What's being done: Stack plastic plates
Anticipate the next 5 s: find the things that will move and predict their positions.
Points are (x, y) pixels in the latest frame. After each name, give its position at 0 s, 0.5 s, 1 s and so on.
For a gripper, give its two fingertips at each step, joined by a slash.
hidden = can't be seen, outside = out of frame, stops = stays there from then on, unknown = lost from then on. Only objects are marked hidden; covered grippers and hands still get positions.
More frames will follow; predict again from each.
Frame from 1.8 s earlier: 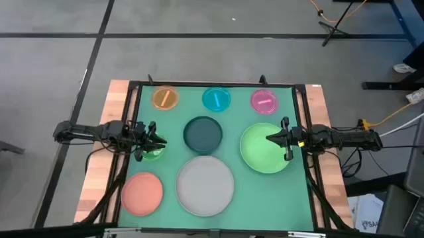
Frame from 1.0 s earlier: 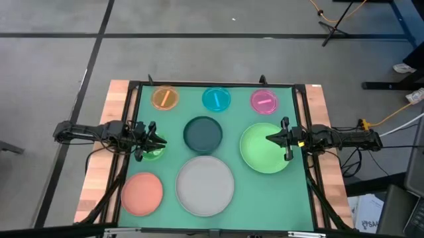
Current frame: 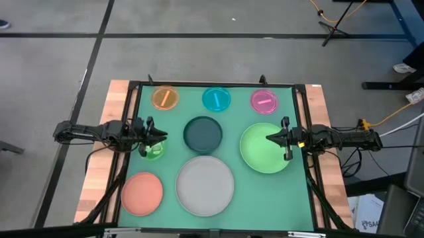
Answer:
robot's left gripper: (168, 134)/(167, 137) (166, 122)/(166, 125) (165, 120)/(166, 123) (167, 124)/(167, 128) (169, 126)/(170, 130) (172, 126)/(172, 130) (177, 126)/(177, 130) (182, 123)/(182, 127) (185, 121)/(185, 124) (188, 123)/(188, 126) (188, 122)/(188, 125)
robot's right gripper: (266, 138)/(266, 138) (267, 137)/(267, 137) (267, 129)/(267, 129) (257, 127)/(257, 127) (237, 132)/(237, 132) (232, 135)/(232, 135) (231, 137)/(231, 137) (230, 140)/(232, 133) (233, 141)/(234, 134) (245, 134)/(246, 127) (252, 131)/(252, 124)

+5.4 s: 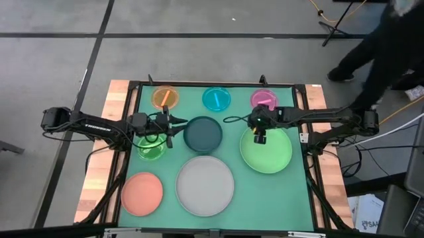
large light green plate: (266, 148) (266, 148) (266, 148) (266, 148) (264, 149) (257, 154) (249, 154) (234, 161) (219, 172) (210, 180) (206, 185)
robot's right gripper: (250, 129)/(251, 122) (242, 136)/(242, 129) (253, 129)/(253, 123) (253, 129)/(254, 123) (253, 133)/(253, 127) (253, 133)/(253, 133) (249, 130)/(249, 130) (236, 134)/(236, 134) (221, 144)/(221, 144) (211, 157)/(211, 157) (209, 159)/(209, 157)

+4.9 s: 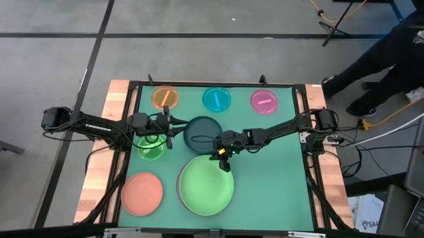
dark teal plate: (203, 134) (203, 134) (203, 134) (203, 134) (203, 134) (203, 134) (203, 134) (207, 137) (210, 133) (213, 128) (216, 123)
robot's right gripper: (210, 158)/(210, 158) (209, 159)/(209, 154) (216, 139)/(217, 133) (219, 125)/(222, 119) (220, 121)/(224, 115) (218, 127)/(222, 121) (218, 130)/(222, 124) (219, 128)/(221, 126) (220, 123)/(220, 122) (221, 115)/(221, 115) (224, 106)/(224, 106)

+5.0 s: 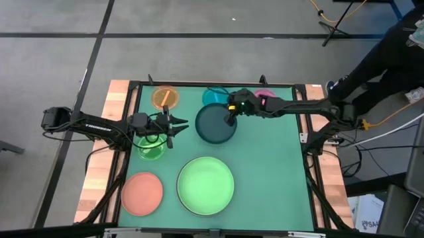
dark teal plate: (216, 123) (211, 147) (205, 169) (203, 177) (205, 180) stops
robot's left gripper: (188, 122)/(189, 126) (188, 122)/(189, 126) (188, 122)/(189, 126) (188, 122)/(189, 126) (188, 122)/(189, 126) (188, 122)/(189, 126) (187, 119)/(188, 122) (190, 119)/(192, 122) (186, 119)/(188, 122) (183, 115)/(185, 118) (176, 113)/(179, 119)
robot's right gripper: (224, 106)/(224, 106) (216, 128)/(216, 128) (205, 151)/(205, 151) (204, 153)/(204, 151) (207, 149)/(208, 141) (212, 132)/(213, 124) (216, 121)/(219, 114) (213, 118)/(215, 110) (214, 122)/(216, 114) (215, 123)/(217, 116) (214, 137)/(215, 129)

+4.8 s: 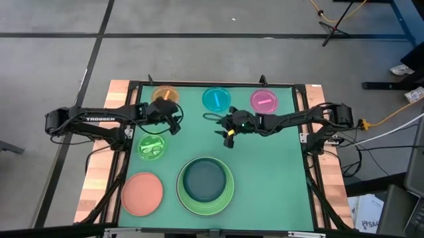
salmon pink plate: (142, 194) (142, 194) (142, 194) (142, 194) (142, 194) (142, 193) (145, 194) (149, 195) (154, 197) (163, 198) (180, 186)
robot's left gripper: (178, 112)/(181, 117) (175, 126)/(178, 131) (167, 157)/(168, 163) (152, 169)/(152, 175) (150, 169)/(149, 176) (149, 171)/(149, 176) (148, 175)/(148, 175) (150, 175)/(150, 175) (153, 177)/(153, 177) (160, 180)/(160, 180) (180, 166)/(180, 166)
robot's right gripper: (215, 132)/(216, 125) (214, 142)/(215, 134) (215, 147)/(215, 139) stops

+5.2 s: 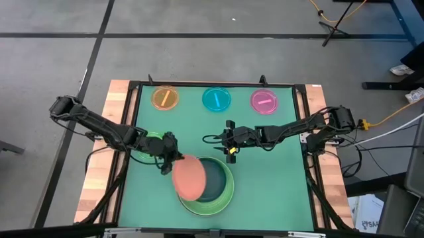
salmon pink plate: (189, 177) (200, 169) (204, 169) (199, 181) (202, 180) stops
robot's left gripper: (184, 157)/(184, 157) (194, 149)/(194, 149) (199, 149)/(199, 149) (196, 161)/(196, 162) (196, 158)/(196, 161) (185, 161)/(185, 164) (161, 154)/(162, 157) stops

